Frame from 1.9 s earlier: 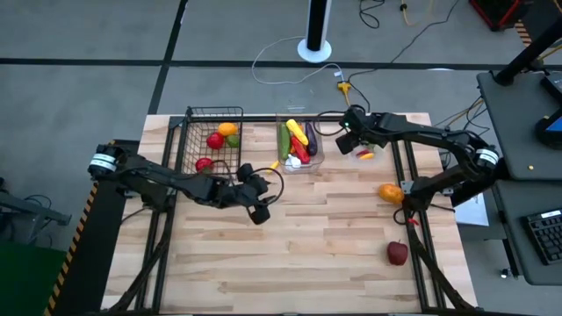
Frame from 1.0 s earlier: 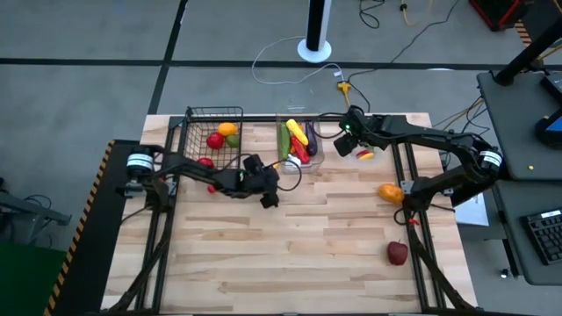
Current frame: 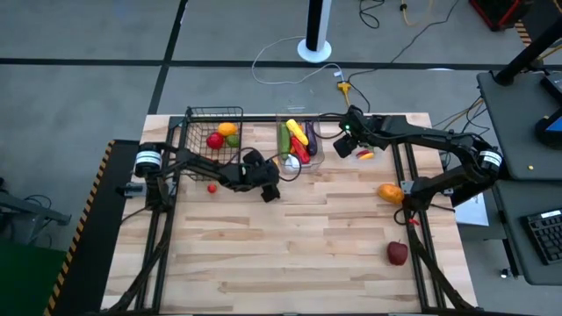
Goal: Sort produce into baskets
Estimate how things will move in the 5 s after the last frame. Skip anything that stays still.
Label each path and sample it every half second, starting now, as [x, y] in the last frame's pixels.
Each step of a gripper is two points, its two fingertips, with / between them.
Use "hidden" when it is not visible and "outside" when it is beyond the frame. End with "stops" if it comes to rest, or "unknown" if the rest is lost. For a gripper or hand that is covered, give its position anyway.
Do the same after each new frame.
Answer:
robot's left gripper: [268, 166]/[274, 176] [271, 171]/[273, 176] [273, 184]/[273, 184] [271, 167]/[271, 167] [274, 166]/[274, 166] [274, 172]/[274, 172] [274, 174]/[274, 174] [275, 166]/[275, 166] [275, 168]/[275, 168] [271, 187]/[271, 187] [269, 190]/[270, 192]
robot's right gripper: [348, 139]/[355, 134] [348, 139]/[355, 134] [346, 141]/[353, 136] [343, 145]/[350, 139] [343, 145]/[350, 140] [343, 145]/[350, 140] [343, 145]/[349, 140] [341, 147]/[348, 141] [341, 147]/[348, 141] [341, 148]/[347, 142] [337, 154]/[344, 148]

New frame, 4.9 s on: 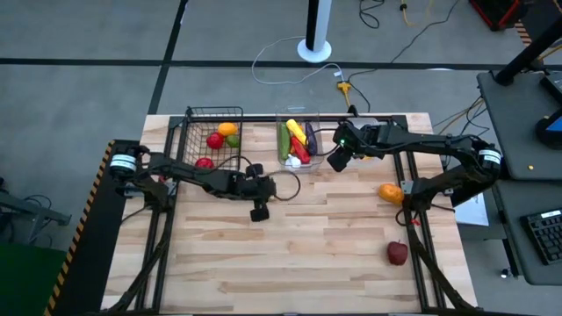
small yellow banana: hidden hidden hidden hidden hidden [282, 198] [281, 205] [283, 211] [288, 207] stops
robot's left gripper: [271, 193]/[271, 193] [269, 190]/[275, 193] [269, 188]/[277, 191] [266, 191]/[274, 195] [269, 196]/[270, 196] [277, 192]/[277, 192] [282, 210]/[283, 211] [285, 213]/[285, 214] [290, 208]/[290, 208] stops
robot's right gripper: [339, 152]/[345, 146] [337, 156]/[343, 149] [336, 158]/[341, 151] [336, 158]/[341, 151] [336, 158]/[341, 151] [321, 169]/[324, 161] [296, 206]/[296, 194] [300, 212]/[299, 200] [298, 214]/[296, 199] [288, 209]/[287, 196] [287, 204]/[287, 203]

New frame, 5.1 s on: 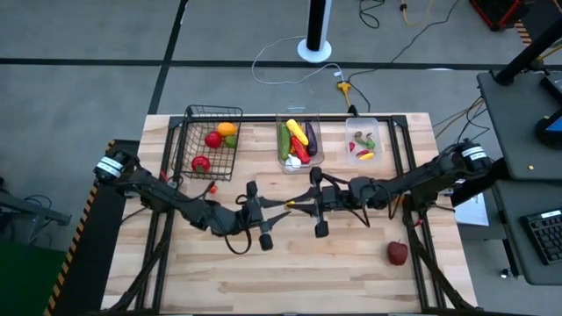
small yellow banana: [289, 205] hidden hidden [359, 149] [359, 150] hidden hidden hidden [359, 150] stops
robot's left gripper: [288, 204]/[290, 211] [270, 194]/[277, 207] [268, 195]/[274, 208] [268, 195]/[274, 208] [268, 195]/[274, 208] [268, 195]/[274, 208] [268, 195]/[274, 208] [271, 193]/[277, 207] [271, 191]/[277, 205] [271, 186]/[277, 200] [272, 187]/[277, 200]
robot's right gripper: [287, 203]/[287, 202] [323, 157]/[323, 156] [359, 131]/[360, 130] [358, 133]/[364, 130] [350, 138]/[357, 134] [336, 201]/[339, 197] [370, 230]/[375, 225] [394, 244]/[401, 239] [398, 253]/[416, 245] [387, 256]/[409, 249] [388, 259]/[409, 251]

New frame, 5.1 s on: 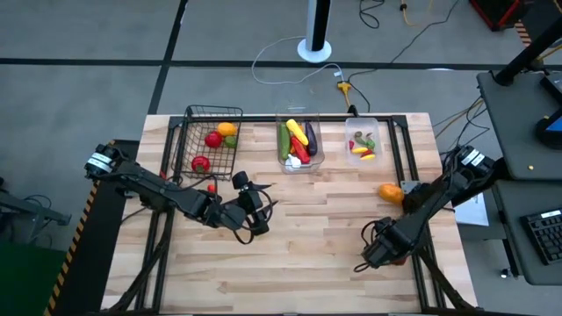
dark red apple: [397, 253] [397, 255] [394, 257] [362, 240] [329, 223] [305, 214] [293, 214] [293, 214] [298, 205] [293, 206] [292, 208]
robot's left gripper: [272, 187]/[277, 200] [272, 187]/[277, 200] [271, 187]/[277, 200] [281, 220]/[280, 234] [279, 208]/[280, 221] [271, 206]/[273, 222] [284, 205]/[288, 223] [279, 208]/[282, 229] [261, 197]/[269, 217] [262, 197]/[271, 218] [265, 201]/[273, 222]
robot's right gripper: [388, 259]/[409, 251] [387, 259]/[407, 250] [386, 259]/[402, 251] [328, 235]/[337, 221] [295, 220]/[298, 199] [302, 224]/[300, 202] [291, 225]/[289, 203] [291, 225]/[289, 203] [294, 213]/[294, 192] [288, 215]/[289, 195] [288, 216]/[288, 195]

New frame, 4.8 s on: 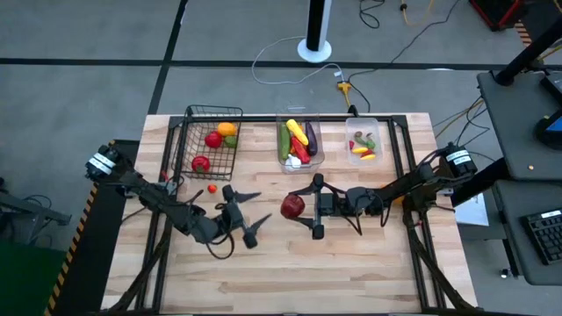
dark red apple: [292, 206] [291, 211] [291, 214] [291, 214] [287, 207] [263, 183] [223, 150] [214, 149] [220, 144] [221, 148] [222, 151]
robot's left gripper: [262, 196]/[271, 216] [274, 205]/[279, 226] [284, 207]/[289, 228] [286, 208]/[290, 224] [282, 203]/[288, 218] [260, 181]/[269, 193] [221, 151]/[231, 159] [207, 148]/[217, 156] [208, 147]/[215, 156] [209, 149]/[216, 159] [208, 144]/[219, 157]
robot's right gripper: [288, 216]/[288, 195] [287, 220]/[287, 198] [287, 224]/[285, 202] [287, 225]/[285, 203] [289, 221]/[286, 196] [299, 187]/[304, 166] [299, 180]/[306, 162] stops

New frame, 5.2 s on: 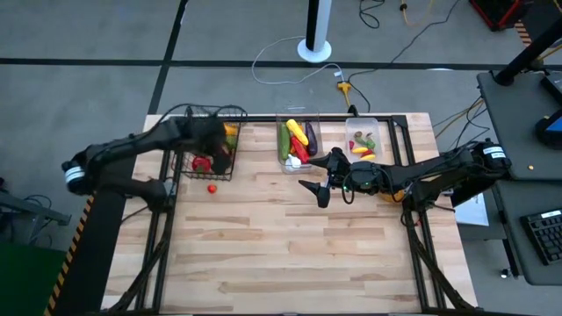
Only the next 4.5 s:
small red strawberry: [212, 188] hidden [212, 188] [212, 188] hidden hidden hidden hidden hidden [239, 221]
robot's left gripper: [213, 146]/[224, 159] [230, 180]/[243, 194] [213, 208]/[228, 219] [199, 203]/[216, 207] [202, 197]/[218, 202] [204, 190]/[219, 195] [205, 187]/[219, 191] [206, 187]/[217, 190] [209, 188]/[216, 190] [228, 214]/[233, 219]

